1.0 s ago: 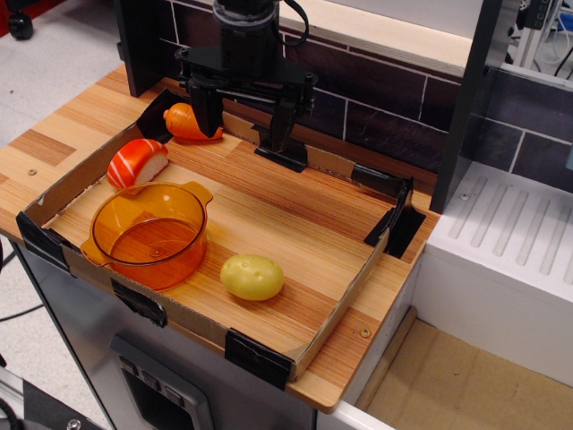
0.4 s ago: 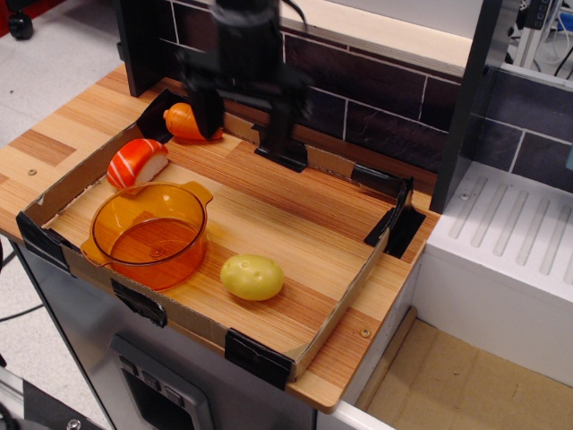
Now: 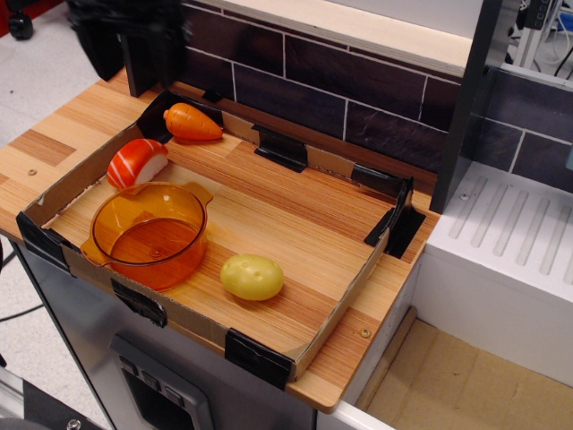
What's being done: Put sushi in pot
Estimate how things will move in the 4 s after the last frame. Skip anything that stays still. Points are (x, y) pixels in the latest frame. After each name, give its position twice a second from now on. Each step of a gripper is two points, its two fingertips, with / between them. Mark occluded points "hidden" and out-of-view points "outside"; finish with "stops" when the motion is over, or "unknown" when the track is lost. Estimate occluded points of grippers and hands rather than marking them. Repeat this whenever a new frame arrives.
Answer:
salmon sushi piece: (138, 164) (138, 164) (139, 164) (139, 165) (138, 166) (121, 128) (125, 175) (134, 207) (143, 237)
black robot gripper: (107, 79)/(171, 87) (101, 110)/(155, 128) (115, 147)/(163, 161) (121, 158)/(163, 170) (120, 166)/(157, 178) (104, 126)/(145, 142) (110, 170)/(151, 191) (118, 198)/(159, 220) (128, 220)/(169, 245)

